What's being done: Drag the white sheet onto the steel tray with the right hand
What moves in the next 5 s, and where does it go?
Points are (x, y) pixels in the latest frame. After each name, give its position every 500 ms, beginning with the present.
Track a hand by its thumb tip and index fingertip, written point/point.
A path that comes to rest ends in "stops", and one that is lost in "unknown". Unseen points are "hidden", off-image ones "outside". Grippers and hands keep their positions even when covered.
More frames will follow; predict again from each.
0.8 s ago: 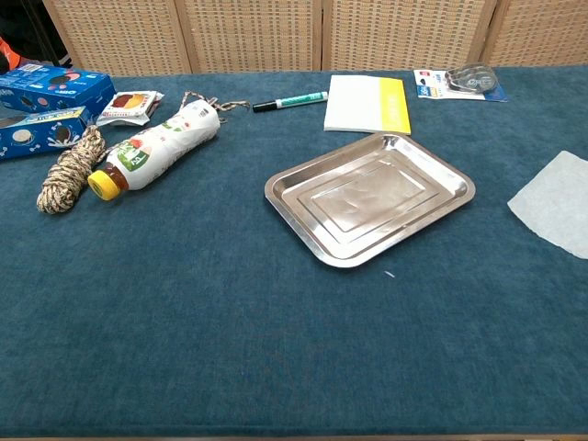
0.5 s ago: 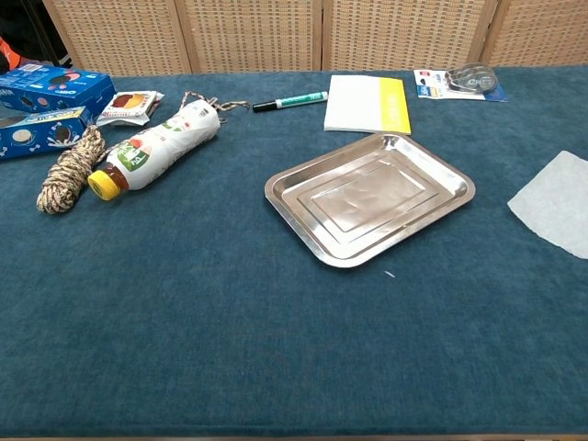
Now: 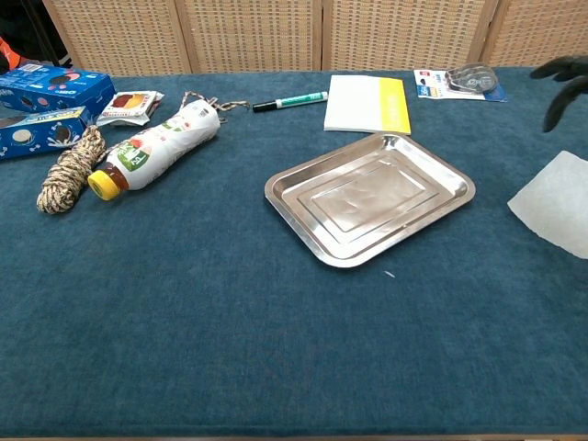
white paper sheet: (577, 204) (577, 204) (577, 204) (577, 204) (582, 206) (533, 193) (466, 192) (391, 199) (361, 191) (357, 190) (362, 189)
right robot hand: (586, 158)/(546, 130) (524, 178)/(491, 152) (524, 197)/(495, 175) (525, 212)/(503, 194) (529, 209)/(531, 199) (475, 175)/(480, 167) (400, 166)/(407, 158) (322, 181)/(327, 173) (294, 182)/(298, 174) (289, 182)/(293, 174) (298, 182)/(293, 165)

